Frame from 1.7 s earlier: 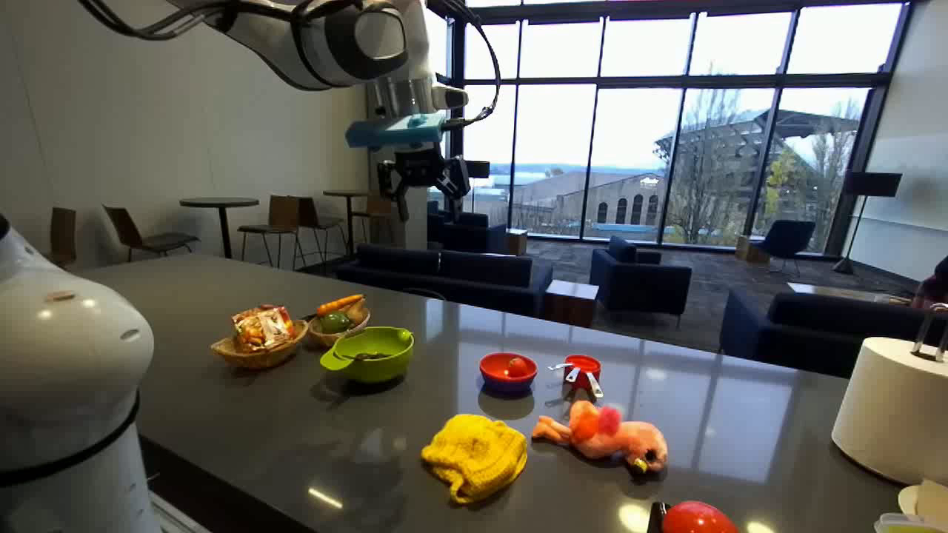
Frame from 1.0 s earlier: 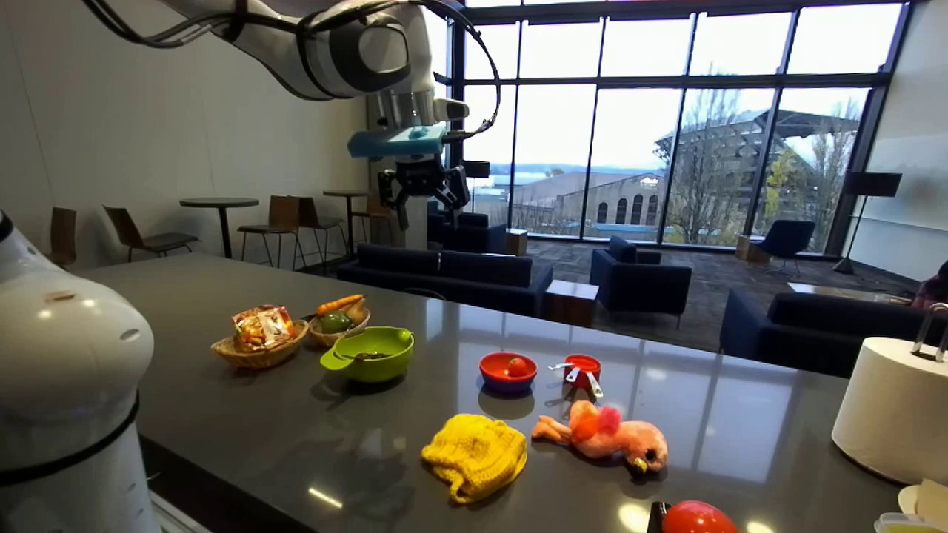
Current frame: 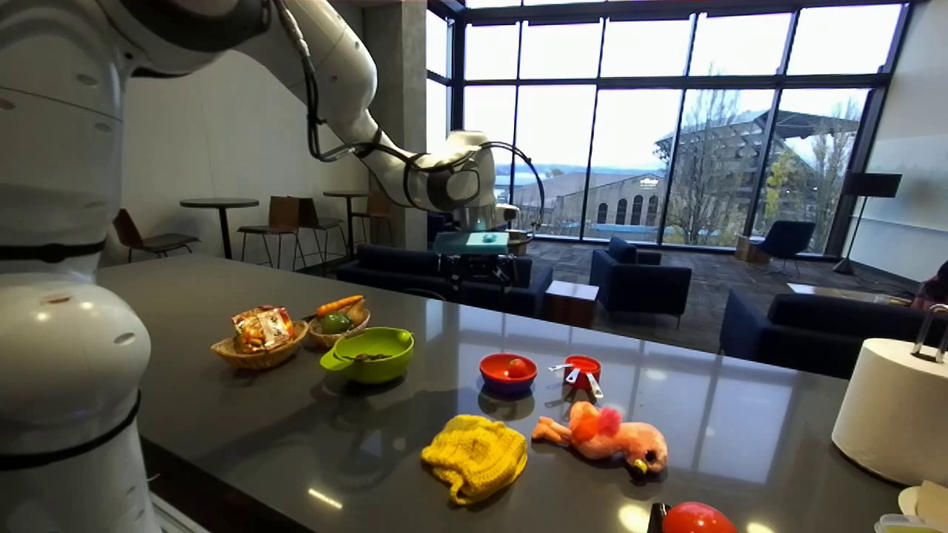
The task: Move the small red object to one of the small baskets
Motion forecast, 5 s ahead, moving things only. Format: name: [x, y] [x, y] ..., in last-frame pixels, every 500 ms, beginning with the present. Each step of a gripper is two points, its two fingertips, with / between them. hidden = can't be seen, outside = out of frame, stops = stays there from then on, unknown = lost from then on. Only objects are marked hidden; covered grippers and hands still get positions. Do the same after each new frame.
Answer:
black two-finger gripper: [455, 298]/[502, 298] [475, 307]/[517, 309] [495, 316]/[533, 321] [500, 330]/[539, 336] [498, 341]/[536, 350] [494, 347]/[531, 358] [491, 350]/[528, 362] [493, 355]/[530, 366] [495, 362]/[532, 371] [497, 365]/[530, 373] [500, 358]/[527, 365]

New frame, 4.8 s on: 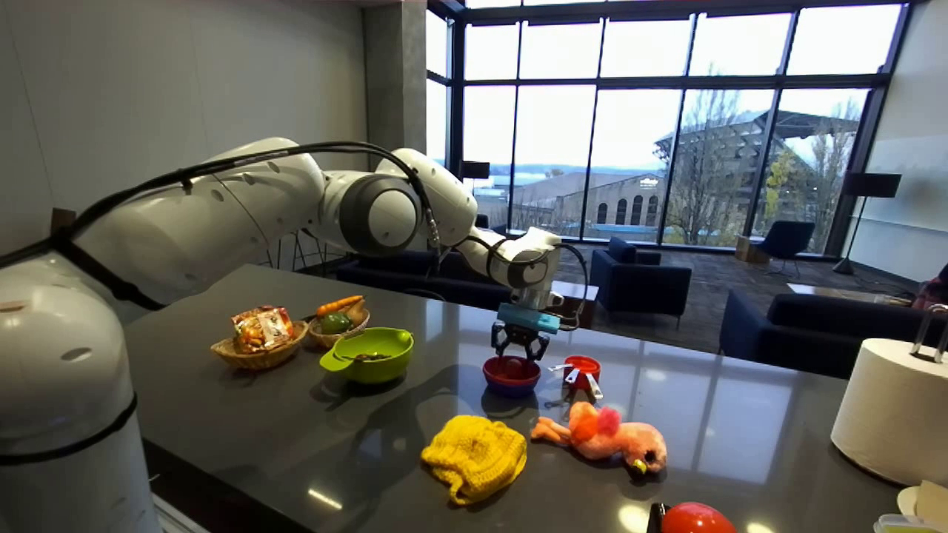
small red toy strawberry: [515, 369] [515, 350] [515, 331] [503, 314] [466, 301] [432, 310] [444, 345] [474, 355] [482, 356] [489, 356] [497, 357]
black two-finger gripper: [499, 366]/[527, 373] [502, 347]/[526, 353] [505, 328]/[525, 333] [494, 311]/[512, 315] [457, 297]/[475, 300] [419, 295]/[435, 297] [389, 303]/[411, 303] [383, 306]/[413, 306] [416, 306]/[450, 306] [449, 305]/[487, 305] [477, 305]/[519, 305]

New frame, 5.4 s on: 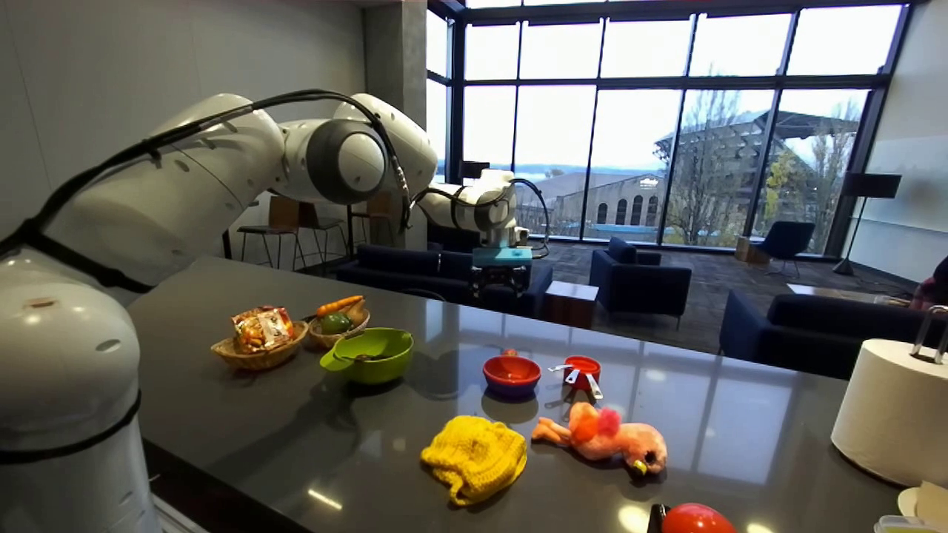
small red toy strawberry: [510, 355] [521, 355] [518, 355] [515, 355] [517, 355] [517, 355] [517, 355] [517, 348] [516, 335] [506, 318] [493, 295]
black two-finger gripper: [478, 306]/[520, 306] [484, 315]/[524, 315] [487, 335]/[524, 333] [502, 345]/[535, 344] [500, 348]/[533, 346] [499, 352]/[532, 350] [505, 355]/[529, 354] [508, 348]/[527, 348] [508, 335]/[526, 335] [498, 319]/[515, 318] [486, 297]/[502, 295]

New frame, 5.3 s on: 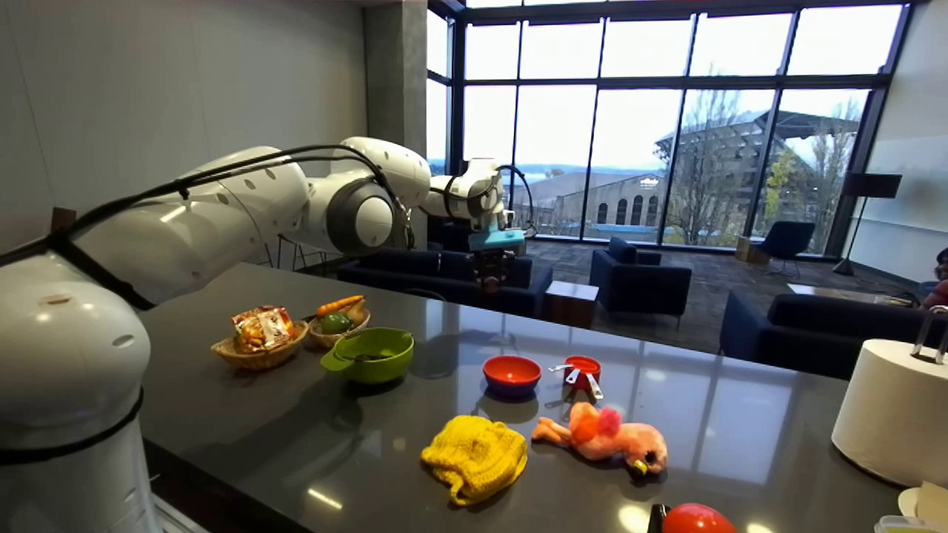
small red toy strawberry: [490, 283] [482, 277] [462, 275] [430, 282] [394, 290] [379, 293] [375, 294] [369, 296] [359, 300] [348, 303] [343, 306]
black two-finger gripper: [483, 284]/[499, 283] [473, 277]/[491, 277] [453, 275]/[471, 275] [421, 282]/[439, 282] [386, 289]/[403, 290] [370, 292]/[387, 293] [366, 293]/[383, 295] [360, 295]/[378, 298] [350, 298]/[368, 301] [339, 302]/[357, 305] [334, 305]/[352, 308]

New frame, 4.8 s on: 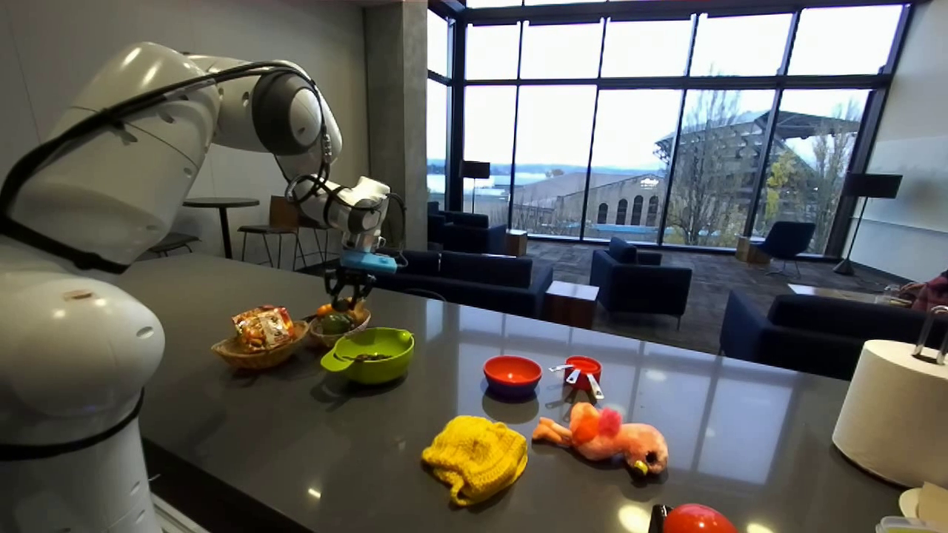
small red toy strawberry: [344, 305] [342, 308] [342, 314] [340, 317] stops
black two-finger gripper: [335, 303]/[353, 306] [333, 306]/[351, 309] [333, 312]/[351, 316] [331, 316]/[349, 320] [330, 317]/[348, 322] [330, 319]/[348, 324] [327, 321]/[349, 328] [323, 317]/[356, 328] [328, 307]/[364, 319] [340, 293]/[379, 303] [351, 281]/[393, 290]

